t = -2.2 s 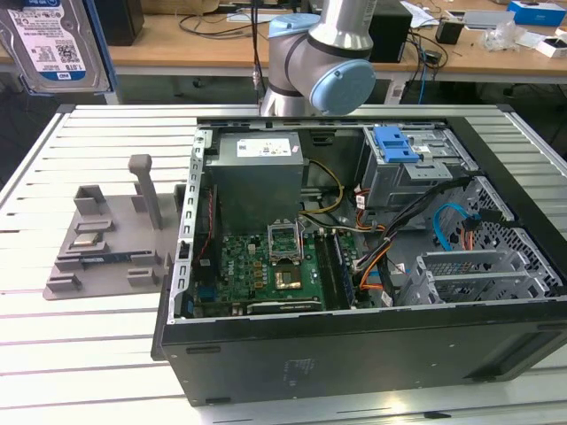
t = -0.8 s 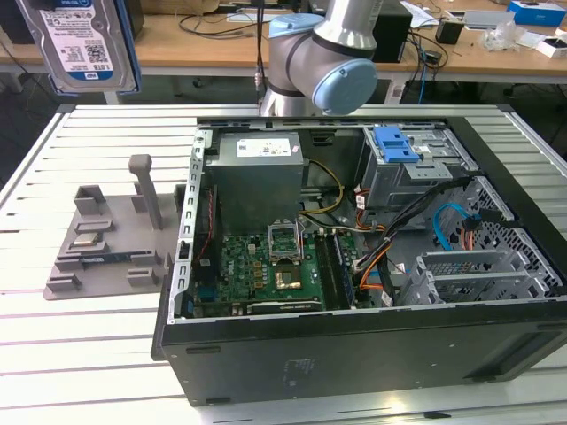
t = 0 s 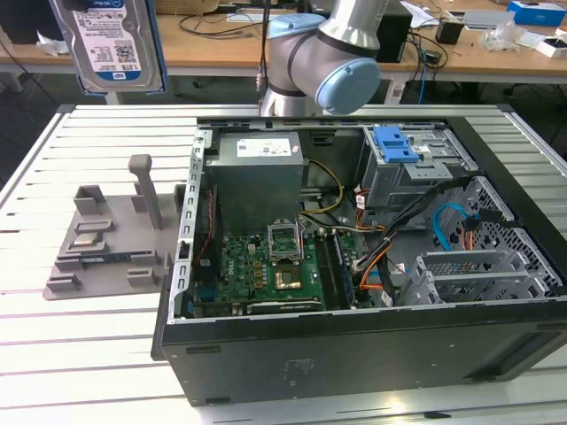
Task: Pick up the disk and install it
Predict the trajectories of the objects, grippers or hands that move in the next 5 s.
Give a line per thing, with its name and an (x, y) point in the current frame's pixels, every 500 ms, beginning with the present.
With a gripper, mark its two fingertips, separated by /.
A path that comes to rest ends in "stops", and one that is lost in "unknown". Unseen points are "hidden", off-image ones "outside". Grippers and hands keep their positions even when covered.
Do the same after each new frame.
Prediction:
hard disk in blue caddy: (107, 31) (125, 31) (143, 31) (165, 32) (182, 32) (195, 32) (210, 32) (228, 32) (247, 32) (266, 32) (286, 33)
black robot gripper: (74, 10)/(81, 1) (94, 10)/(101, 1) (113, 11)/(120, 2) (140, 11)/(145, 2) (159, 12)/(163, 3) (173, 12)/(176, 3) (189, 12)/(192, 3) (208, 13)/(210, 4) (228, 13)/(230, 4) (248, 13)/(249, 4) (268, 13)/(269, 4)

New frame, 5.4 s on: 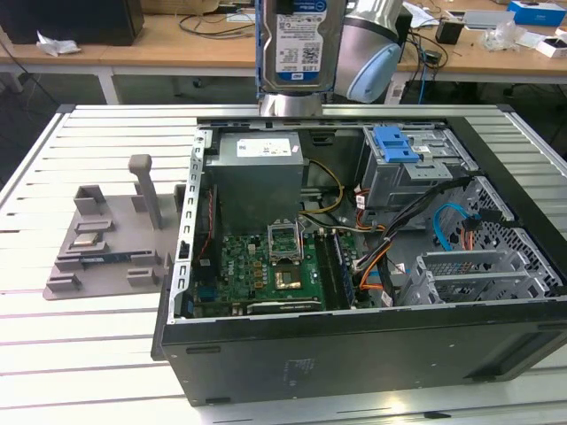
hard disk in blue caddy: (301, 33) (316, 33) (332, 33) (347, 34) (351, 35) (353, 37) (356, 42) (359, 46) (362, 50) (365, 55) (369, 61)
black robot gripper: (284, 13)/(284, 4) (300, 14)/(300, 5) (316, 14)/(315, 6) (332, 15)/(330, 6) (336, 17)/(334, 8) (337, 20)/(335, 10) (340, 25)/(338, 15) (343, 30)/(340, 20) (345, 35)/(343, 25) (348, 41)/(345, 30) (351, 47)/(348, 36)

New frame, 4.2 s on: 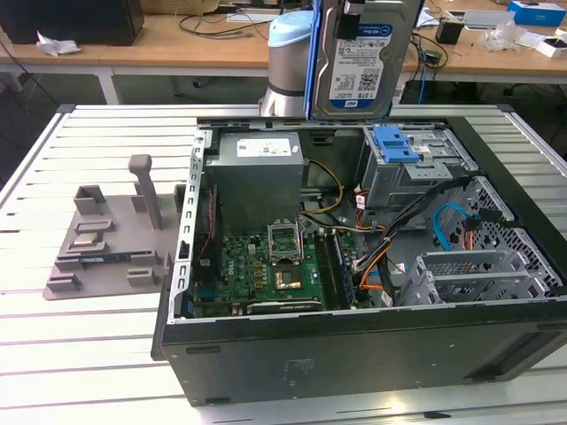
hard disk in blue caddy: (363, 52) (367, 57) (370, 63) (374, 68) (377, 73) (381, 79) (385, 86) (389, 93) (394, 102) (399, 109) (403, 116)
black robot gripper: (346, 37)/(344, 27) (349, 43)/(346, 32) (352, 49)/(349, 38) (354, 55)/(352, 43) (357, 61)/(354, 49) (360, 67)/(357, 55) (363, 74)/(361, 62) (368, 83)/(365, 70) (373, 92)/(369, 79) (377, 99)/(373, 86) (380, 107)/(376, 93)

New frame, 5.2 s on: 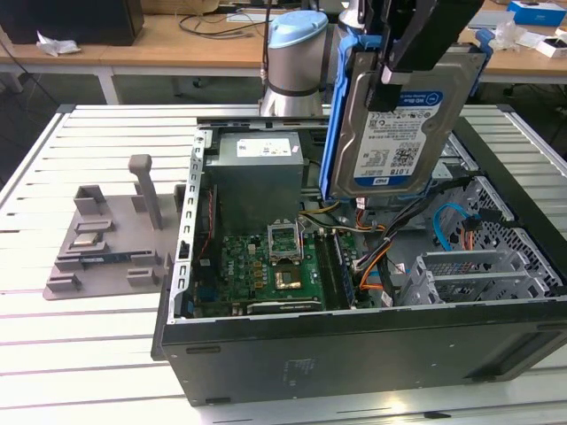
hard disk in blue caddy: (405, 119) (409, 127) (414, 135) (422, 143) (436, 154) (460, 165) (484, 176) (508, 185) (514, 190) (518, 195) (519, 198)
black robot gripper: (382, 110)/(377, 96) (386, 119)/(382, 104) (391, 128)/(386, 113) (396, 138)/(392, 122) (413, 150)/(408, 134) (446, 163)/(440, 146) (477, 174)/(470, 157) (506, 182)/(497, 166) (514, 188)/(505, 171) (521, 194)/(512, 177) (522, 196)/(513, 179)

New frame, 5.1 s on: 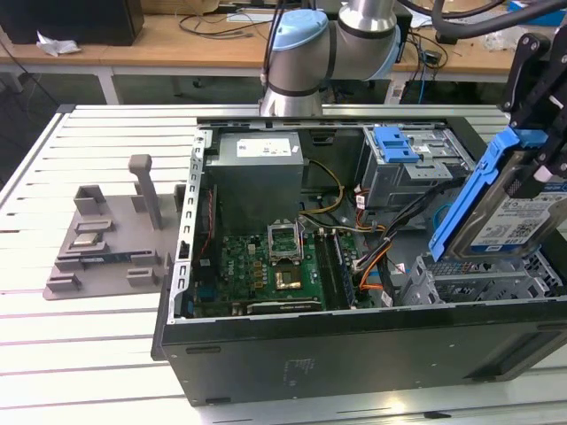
hard disk in blue caddy: (519, 198) (514, 206) (509, 213) (501, 224) (493, 234) (488, 241) (482, 250) (476, 260) (470, 269) (463, 279) (461, 282)
black robot gripper: (522, 197)/(513, 180) (515, 205)/(506, 188) (509, 212)/(501, 195) (500, 225)/(492, 208) (491, 236)/(483, 220) (485, 244)/(478, 228) (483, 243)/(476, 229) (482, 241)/(476, 229) (481, 239)/(475, 229) (480, 236)/(475, 229) (483, 231)/(479, 224)

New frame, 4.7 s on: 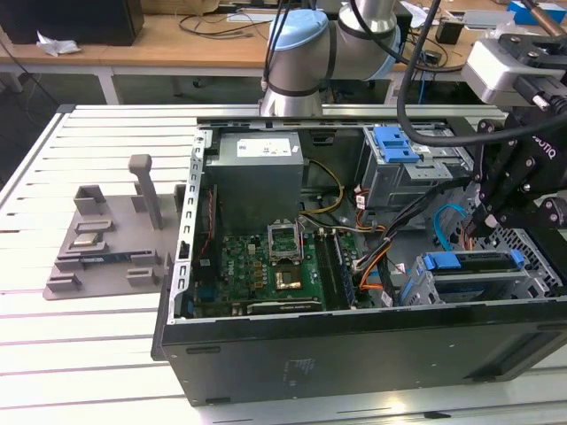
black power connector with orange wires: (478, 225) (478, 224) (478, 224) (479, 223) (479, 223) (477, 225) (475, 227) (473, 229) (474, 232) (477, 235) (480, 238)
black robot gripper: (479, 236)/(475, 228) (486, 228)/(481, 221) (492, 220)/(487, 213) (498, 212)/(494, 205) (503, 207)/(498, 200) (500, 213)/(496, 206) (497, 218)/(493, 211) (495, 223)/(490, 217) (495, 231)/(490, 225) (496, 240)/(491, 233) (496, 250)/(491, 242)

